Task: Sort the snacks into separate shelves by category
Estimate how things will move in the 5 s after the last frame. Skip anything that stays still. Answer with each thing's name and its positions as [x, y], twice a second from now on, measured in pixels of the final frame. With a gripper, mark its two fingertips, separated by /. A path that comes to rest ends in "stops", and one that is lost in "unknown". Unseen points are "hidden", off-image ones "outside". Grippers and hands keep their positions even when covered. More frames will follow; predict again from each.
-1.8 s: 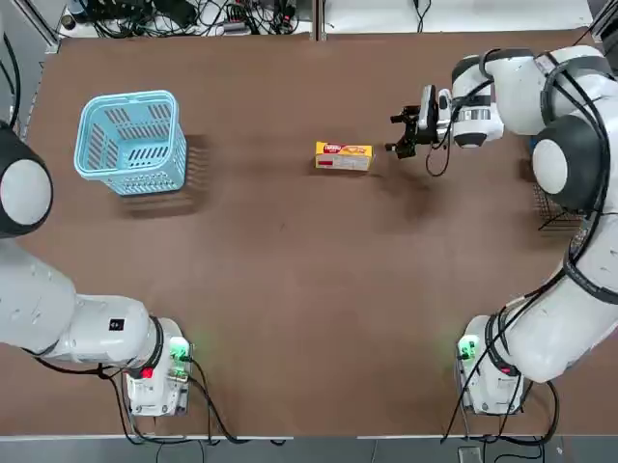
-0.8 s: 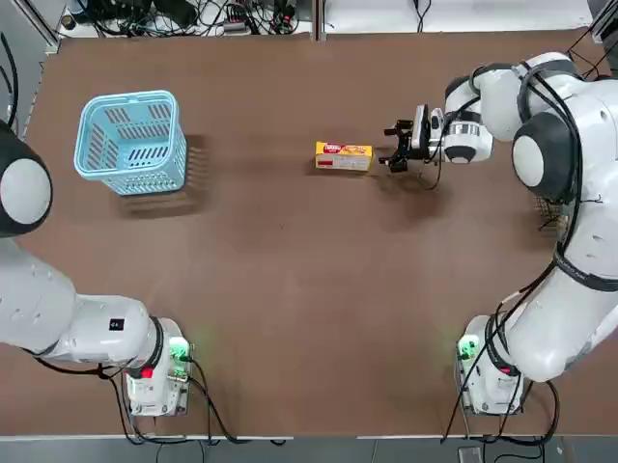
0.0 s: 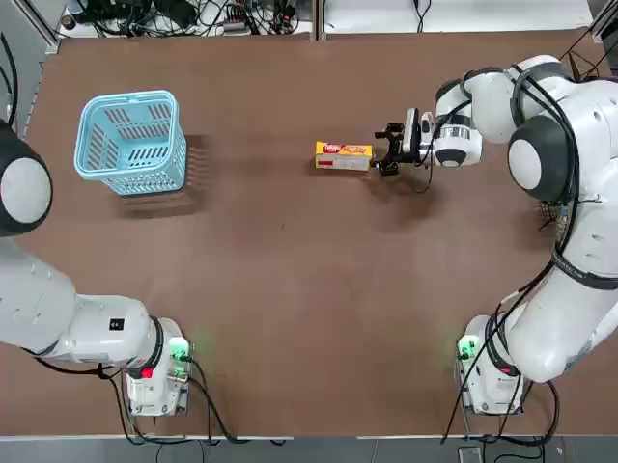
yellow snack box: [344, 156] [344, 156] [358, 136] [373, 115] [387, 95] [445, 67] [459, 55] [446, 54] [439, 58] [444, 65] [470, 68]
right gripper: [375, 135]/[371, 164] [373, 139]/[369, 166] [387, 122]/[383, 143] [401, 105]/[397, 120] [415, 88]/[410, 97] [472, 57]/[468, 67] [485, 46]/[482, 56] [472, 50]/[469, 57] [465, 56]/[463, 61] [470, 60]/[469, 64] [496, 55]/[496, 59]

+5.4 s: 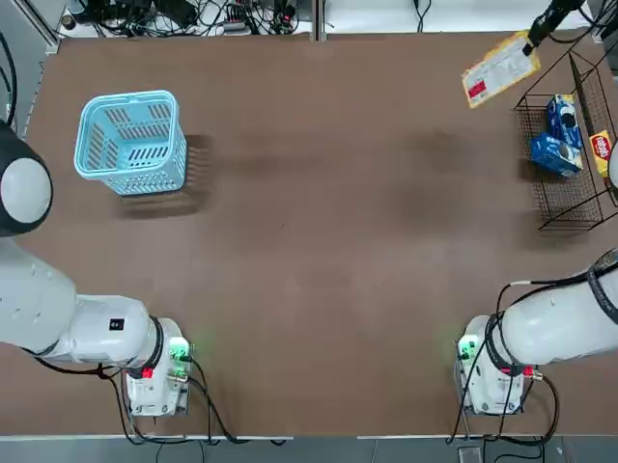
yellow snack box: [500, 69] [542, 76] [584, 82] [599, 74] [603, 67] [602, 69] [601, 71] hidden hidden hidden hidden
right gripper: [524, 48]/[525, 52] [561, 46]/[563, 49] [597, 45]/[602, 47] outside outside outside [593, 46]/[614, 46] [585, 53]/[611, 55] [576, 62]/[608, 65] [568, 68]/[604, 71] [563, 69]/[600, 70]

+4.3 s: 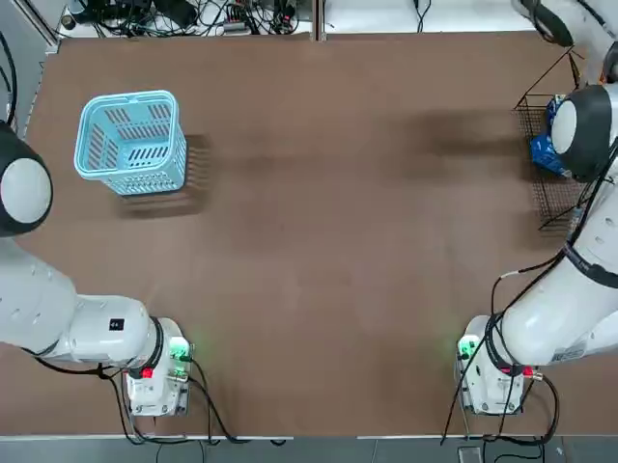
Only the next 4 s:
right gripper: [570, 68]/[605, 71] [565, 68]/[601, 70] [560, 69]/[597, 69] [555, 70]/[593, 68] [535, 62]/[572, 52] [502, 39]/[536, 33] [483, 22]/[517, 18] [484, 7]/[521, 6] [481, 2]/[517, 4]

